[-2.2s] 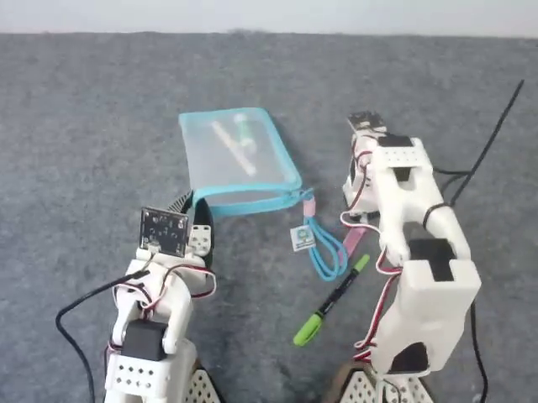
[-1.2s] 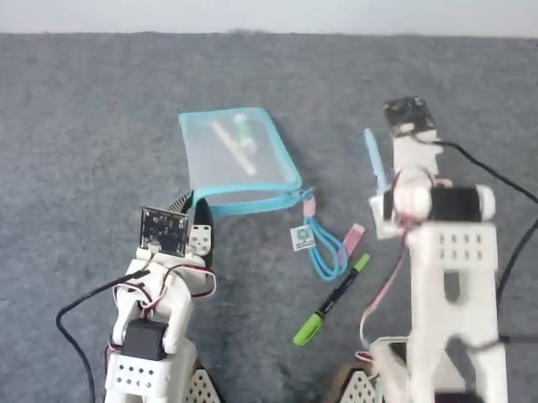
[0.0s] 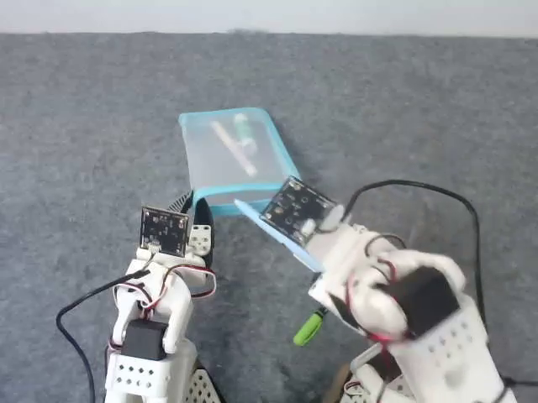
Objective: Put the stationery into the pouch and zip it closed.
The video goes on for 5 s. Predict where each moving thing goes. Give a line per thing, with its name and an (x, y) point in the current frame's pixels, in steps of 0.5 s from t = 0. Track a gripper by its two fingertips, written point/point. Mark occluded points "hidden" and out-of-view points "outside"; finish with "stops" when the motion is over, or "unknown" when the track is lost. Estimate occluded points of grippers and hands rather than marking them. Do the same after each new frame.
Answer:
blue mesh zipper pouch: (239, 160) (239, 160) (229, 161) (223, 161) (225, 160) (213, 164) (229, 170) stops
light blue pen: (280, 237) (270, 221) hidden hidden (234, 169) (214, 169) (241, 167) stops
green and black highlighter: (331, 301) (331, 301) (331, 301) (331, 301) (331, 301) (331, 301) (331, 301) (345, 308) (374, 302) (380, 270) (379, 233)
pink eraser: hidden hidden hidden (348, 247) (347, 249) (347, 249) (347, 249) hidden (361, 225) stops
green and white glue stick: (245, 134) (245, 134) hidden hidden (236, 132) (234, 138) (258, 144) (252, 141) stops
cream white pen: (234, 149) (234, 149) hidden hidden (224, 146) (219, 151) (246, 155) (240, 152) stops
left gripper: (192, 191)/(200, 197) (192, 191)/(200, 197) (192, 191)/(200, 197) (192, 191)/(200, 197) (184, 192)/(192, 197) (154, 194)/(163, 197) (164, 192)/(171, 199) stops
right gripper: (274, 237)/(282, 230) (263, 221)/(271, 214) (241, 194)/(250, 187) (238, 169)/(250, 162) (306, 167)/(327, 159) (347, 217)/(367, 211) (341, 245)/(361, 239) (347, 256)/(362, 254) (369, 247)/(381, 246) (373, 222)/(386, 221) (373, 194)/(386, 193)

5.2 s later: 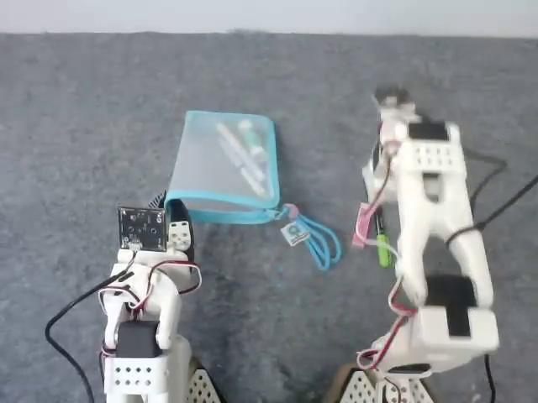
blue mesh zipper pouch: (225, 168) (225, 168) (225, 168) (225, 168) (225, 168) (225, 168) (225, 168) (225, 168) (223, 166) (216, 160) (214, 158)
green and black highlighter: (379, 217) (378, 217) (376, 217) (383, 217) (351, 212) (317, 225) (283, 239) (255, 236) (240, 212) (224, 187) (217, 177)
right gripper: (372, 183)/(386, 182) (368, 218)/(391, 215) (370, 218)/(385, 217) (378, 215)/(388, 214) (346, 211)/(356, 207) (310, 223)/(320, 218) (275, 235)/(283, 229) (244, 231)/(252, 224) (228, 205)/(236, 199) (215, 183)/(223, 177) (210, 175)/(219, 168)

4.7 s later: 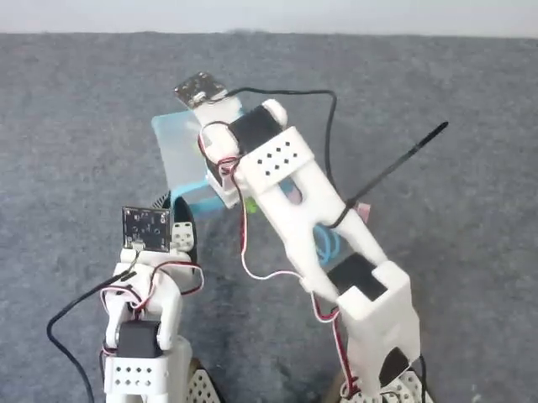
blue mesh zipper pouch: (214, 158) (214, 158) (214, 158) (205, 157) stops
green and black highlighter: (217, 177) (217, 177) (217, 177) (214, 177) (213, 176) (213, 176) (213, 176) (213, 176) (213, 176) (212, 173) (211, 158)
right gripper: (210, 175)/(219, 168) (210, 175)/(219, 168) (210, 175)/(219, 168) (207, 173)/(217, 166) (205, 172)/(216, 164) (204, 172)/(216, 164) (204, 172)/(216, 164) (204, 172)/(216, 164) (204, 172)/(216, 164) (205, 171)/(217, 162) (221, 161)/(236, 152)

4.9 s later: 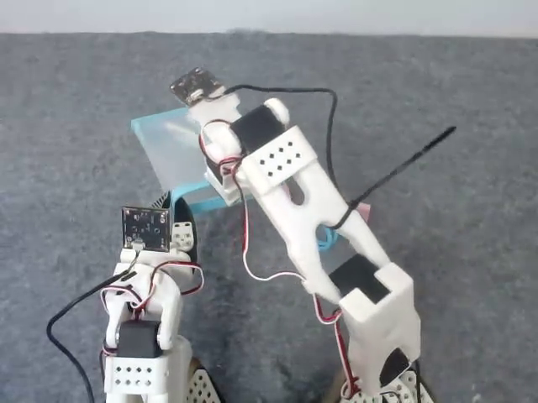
right gripper: (207, 166)/(222, 156) (276, 142)/(292, 134) (321, 190)/(338, 184) (330, 203)/(347, 197) (341, 212)/(360, 207) (345, 218)/(364, 213) (350, 222)/(370, 218) (352, 223)/(369, 220) (354, 222)/(368, 220) (324, 222)/(337, 217) (275, 222)/(286, 214)

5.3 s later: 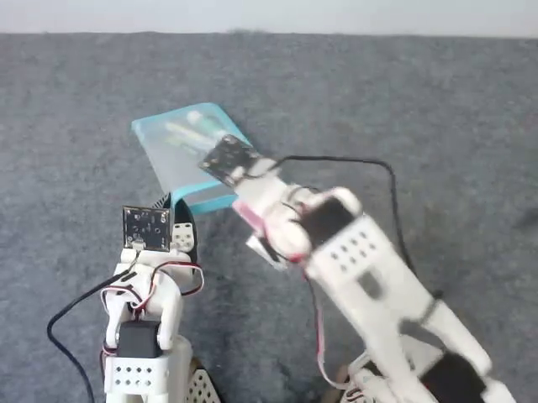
blue mesh zipper pouch: (202, 156) (202, 156) (192, 156) (188, 155) (199, 156) (199, 156) (199, 156) (199, 156) (199, 156) (199, 156) (209, 161)
light blue pen: (210, 149) hidden hidden hidden (212, 149) (212, 149) (212, 149) (212, 149) (212, 149) (212, 149) (222, 154)
green and black highlighter: (211, 158) hidden hidden hidden hidden (200, 149) (200, 149) (200, 149) (200, 149) (200, 149) (210, 153)
pink eraser: (251, 218) hidden hidden (165, 149) (157, 139) (157, 139) (157, 139) (157, 139) (157, 139) (157, 139) (173, 139)
green and white glue stick: (208, 127) hidden hidden hidden hidden (207, 127) (207, 127) (207, 127) (207, 127) (207, 127) (222, 131)
cream white pen: (203, 140) hidden hidden (190, 139) (203, 140) (203, 140) (203, 140) (203, 140) (203, 140) (201, 140) (215, 144)
right gripper: (245, 222)/(256, 212) (202, 182)/(212, 174) (188, 170)/(199, 161) (178, 164)/(193, 153) (203, 164)/(220, 152) (259, 158)/(277, 148) (259, 172)/(277, 162) (259, 187)/(277, 175) (258, 188)/(275, 177) (258, 188)/(269, 181) (252, 201)/(261, 194)

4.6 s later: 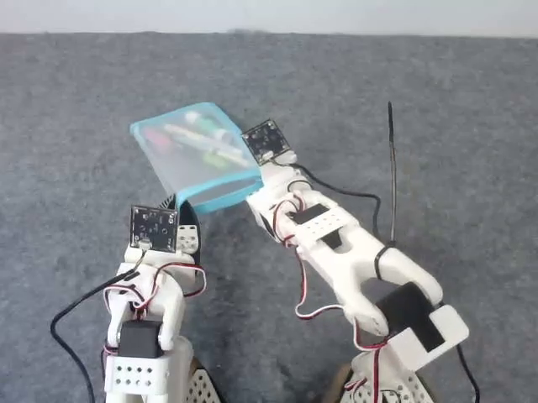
blue mesh zipper pouch: (199, 156) (212, 162) (224, 167) (236, 173) (245, 180) stops
light blue pen: (212, 149) (224, 155) (236, 161) (249, 166) (261, 175) (266, 179) stops
green and black highlighter: (200, 149) (213, 154) (226, 159) (239, 164) (250, 172) stops
pink eraser: (157, 139) (177, 139) (197, 138) (217, 137) (234, 140) (240, 142) stops
green and white glue stick: (207, 127) (226, 132) (245, 137) (265, 143) (280, 156) (287, 161) stops
cream white pen: (201, 140) (218, 146) (236, 151) (253, 156) (266, 166) (272, 170) stops
right gripper: (258, 188)/(268, 181) (250, 204)/(259, 197) (242, 221)/(250, 213) (234, 237)/(241, 229) (248, 252)/(256, 244) (259, 248)/(269, 239) (241, 260)/(251, 248) (246, 258)/(257, 244) (255, 253)/(276, 226) (249, 253)/(287, 203) (238, 243)/(274, 200)

